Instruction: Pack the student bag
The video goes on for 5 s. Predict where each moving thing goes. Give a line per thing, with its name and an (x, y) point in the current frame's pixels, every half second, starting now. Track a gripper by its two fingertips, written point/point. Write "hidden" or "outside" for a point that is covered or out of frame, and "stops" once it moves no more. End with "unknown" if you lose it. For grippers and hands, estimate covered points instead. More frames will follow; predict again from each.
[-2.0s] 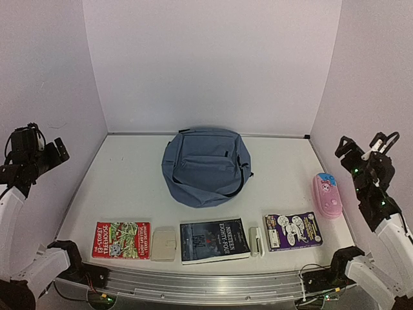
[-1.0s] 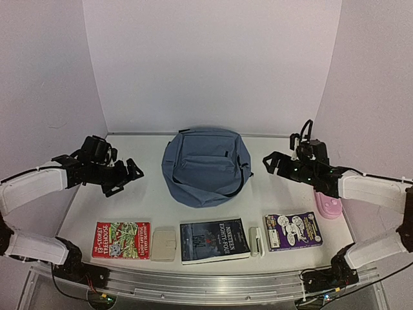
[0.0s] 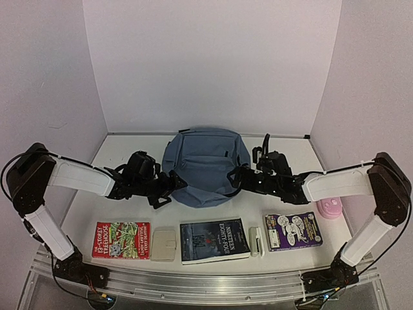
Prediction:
blue backpack: (206, 167) (201, 167) (196, 168) (193, 169) (192, 169) (192, 169) (191, 169) (195, 171) (202, 173) (209, 176) (211, 176)
robot's left gripper: (171, 200)/(187, 185) (180, 192)/(184, 188) (165, 188)/(165, 188) (135, 185)/(151, 174) (139, 193)/(153, 176) (144, 194)/(157, 178) (152, 188)/(158, 181) (158, 182)/(159, 181) (152, 172)/(166, 162) (137, 157)/(154, 145) (151, 197)/(168, 185)
robot's right gripper: (228, 176)/(248, 181) (226, 178)/(247, 182) (237, 163)/(261, 167) (229, 165)/(252, 168) (233, 153)/(248, 158) (231, 156)/(242, 161) (232, 157)/(235, 159) (249, 171)/(249, 171) (258, 177)/(271, 185) (246, 182)/(257, 185) (229, 204)/(238, 205)

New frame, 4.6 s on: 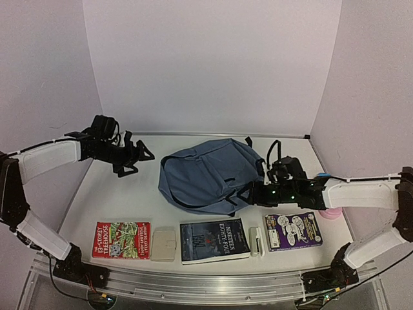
blue backpack: (210, 176) (211, 176) (211, 176) (211, 176) (211, 176) (213, 177) (215, 179) (217, 181) stops
robot's left gripper: (138, 170)/(154, 158) (151, 198)/(168, 186) (152, 196)/(169, 183) (154, 197)/(170, 184) (160, 198)/(171, 190) (167, 198)/(172, 193) (171, 195)/(171, 194) (172, 196)/(172, 195) (172, 196)/(173, 195) (157, 192)/(171, 185) (178, 219)/(192, 220)
robot's right gripper: (238, 194)/(249, 196) (228, 201)/(237, 202) (229, 204)/(237, 205) (231, 203)/(231, 203) (229, 203)/(229, 203) (220, 207)/(220, 207) (212, 206)/(212, 206) (192, 213)/(192, 213) (178, 217)/(179, 217) (185, 188)/(201, 190) (239, 175)/(255, 181)

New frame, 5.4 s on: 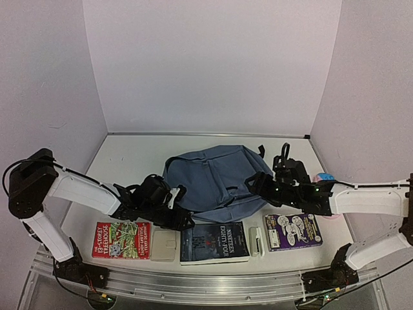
robot's left gripper: (183, 224)/(194, 225) (187, 222)/(194, 222) (190, 220)/(191, 220) (188, 216)/(188, 216) (187, 214)/(188, 214) (186, 210)/(187, 210) (172, 201)/(173, 201) (167, 181)/(167, 181) stops
robot's right gripper: (246, 182)/(260, 190) (241, 185)/(255, 194) (234, 192)/(247, 200) (203, 218)/(222, 219) (197, 218)/(213, 210) (200, 212)/(204, 210) (205, 210)/(205, 210) (211, 210)/(211, 210) (209, 212)/(220, 208) (177, 184)/(199, 177) (178, 188)/(190, 182)

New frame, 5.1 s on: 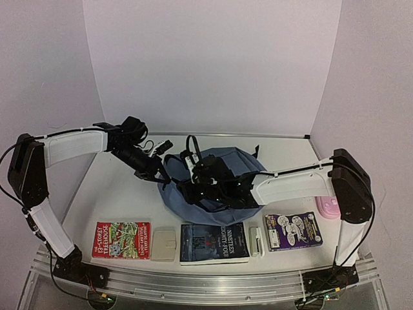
blue backpack: (215, 185) (214, 186) (213, 188) (210, 192) (206, 195) (204, 194) (202, 194) (200, 194) (197, 194) stops
robot's left gripper: (169, 182)/(170, 182) (166, 182)/(166, 182) (162, 183)/(162, 183) (152, 180)/(152, 180) (148, 181)/(148, 181) (148, 174)/(149, 174) (148, 174)/(149, 174) (144, 174)/(144, 174) (141, 178)/(141, 178) (145, 189)/(145, 189) (143, 177)/(144, 177)
robot's right gripper: (178, 187)/(188, 182) (179, 188)/(179, 188) (179, 195)/(179, 195) (179, 204)/(179, 204) (176, 212)/(179, 210) (152, 194)/(170, 188) (147, 199)/(165, 192) (153, 193)/(153, 193) (159, 195)/(159, 195) (161, 208)/(161, 208) (158, 198)/(190, 189)

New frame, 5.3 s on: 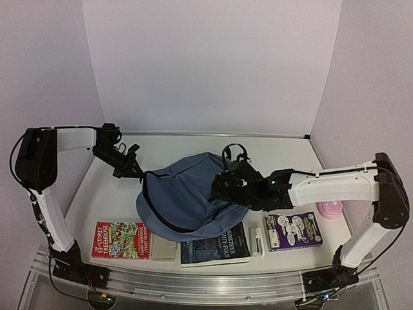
blue backpack: (194, 198) (193, 196) (191, 194) (193, 189) (196, 185) (196, 185) (196, 185) (198, 185) (200, 187) (202, 193) (207, 195)
robot's left gripper: (144, 176)/(144, 176) (145, 176)/(145, 176) (145, 175)/(145, 175) (157, 179)/(158, 179) (158, 181)/(159, 181) (152, 181)/(153, 181) (152, 181)/(152, 181) (150, 181)/(151, 181) (153, 181)/(153, 181) (156, 187)/(156, 186) (166, 187)/(166, 187)
robot's right gripper: (212, 186)/(237, 192) (231, 199)/(249, 207) (239, 202)/(240, 202) (241, 168)/(247, 169) (209, 151)/(230, 150) (160, 192)/(180, 182) (158, 200)/(171, 192) (164, 195)/(164, 195) (173, 194)/(173, 194) (176, 204)/(176, 203) (176, 211)/(193, 201)

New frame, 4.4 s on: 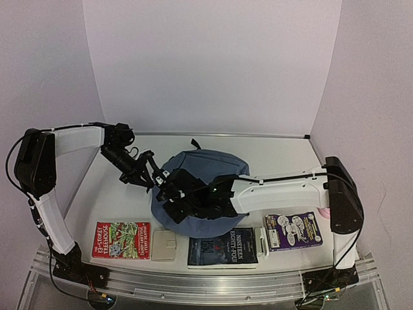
blue backpack: (201, 193) (206, 195) (207, 195) (207, 195) (207, 195) (207, 195) (208, 196) (208, 197) (209, 198) (205, 197) (203, 197)
robot's left gripper: (152, 185)/(152, 185) (166, 187)/(166, 187) (164, 188)/(164, 188) (163, 188)/(164, 188) (163, 188)/(164, 188) (163, 188)/(163, 188) (162, 190)/(162, 190) (162, 192)/(163, 192) (162, 192)/(163, 192) (155, 185)/(155, 184) (160, 194)/(161, 194)
robot's right gripper: (170, 203)/(171, 202) (180, 217)/(192, 206) (173, 196)/(187, 190) (169, 196)/(181, 192) (172, 189)/(182, 186) (173, 196)/(180, 193) (173, 199)/(173, 199) (176, 201)/(176, 201) (178, 202)/(180, 201) (210, 181)/(237, 184) (229, 204)/(251, 209)

